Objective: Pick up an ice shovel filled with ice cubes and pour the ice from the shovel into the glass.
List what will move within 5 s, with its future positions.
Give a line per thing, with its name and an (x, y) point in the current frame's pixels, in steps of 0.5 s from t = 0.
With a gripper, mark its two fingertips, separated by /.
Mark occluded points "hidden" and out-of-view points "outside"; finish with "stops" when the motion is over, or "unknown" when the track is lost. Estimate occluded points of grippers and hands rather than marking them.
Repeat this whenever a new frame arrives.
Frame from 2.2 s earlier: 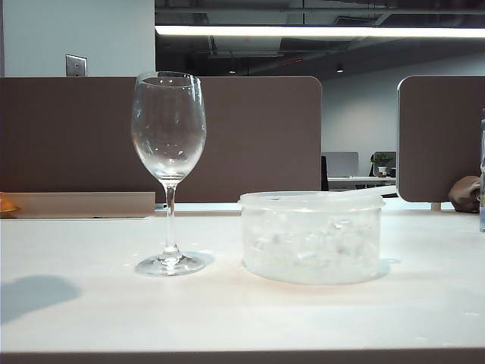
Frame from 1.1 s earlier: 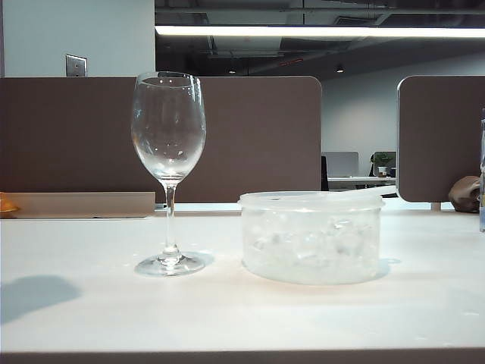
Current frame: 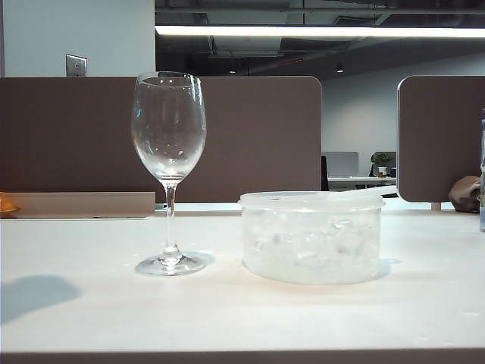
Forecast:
translucent plastic ice shovel: (317, 212) (317, 212) (317, 212) (317, 212) (317, 212) (317, 212) (317, 212) (317, 212) (317, 212) (316, 210) (318, 201)
clear ice cubes: (294, 224) (294, 224) (294, 224) (294, 224) (294, 224) (294, 224) (294, 224) (294, 224) (294, 224) (294, 223) (295, 214)
robot's right gripper: outside outside (414, 95)/(423, 109) (421, 137)/(427, 151) (420, 157)/(424, 171) (404, 174)/(411, 194) (395, 171)/(406, 201) (379, 170)/(391, 202) (368, 175)/(380, 207) (368, 184)/(375, 201) (370, 185)/(371, 190)

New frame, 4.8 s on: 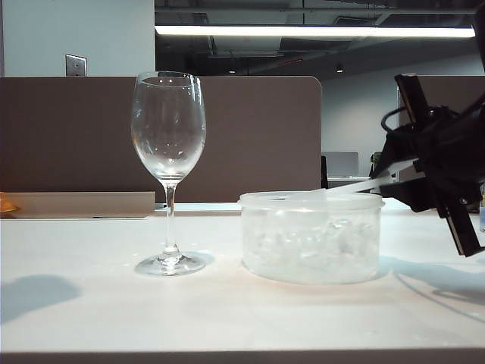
translucent plastic ice shovel: (315, 205) (321, 195) (326, 148) (312, 86) (286, 34) (227, 16) (228, 32) (222, 34) (232, 16) (267, 43) (311, 111)
clear ice cubes: (293, 218) (299, 208) (304, 158) (290, 94) (266, 42) (206, 24) (207, 45) (170, 122) (169, 149) (168, 158) (167, 158)
robot's right gripper: (369, 184)/(371, 190) (373, 178)/(375, 182) (386, 133)/(386, 137) (369, 74)/(369, 78) (339, 22)/(340, 27) (279, 9)/(280, 14) (273, 15)/(274, 19) outside/(263, 2) outside (325, 21)/(325, 25) (362, 95)/(363, 99)

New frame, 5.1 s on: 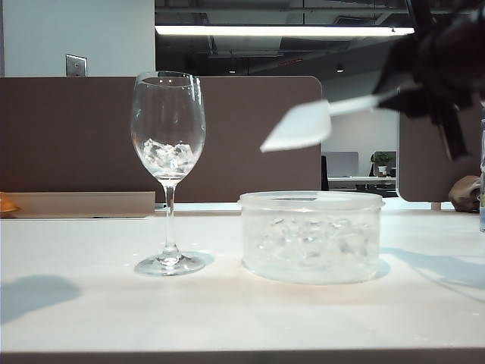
translucent plastic ice shovel: (316, 121) (345, 181) (354, 206) stops
robot's right gripper: (370, 107)/(371, 111) (406, 168)/(408, 173) (408, 182)/(413, 193) (419, 148)/(448, 195) (468, 111)/(471, 116) outside outside outside outside outside outside

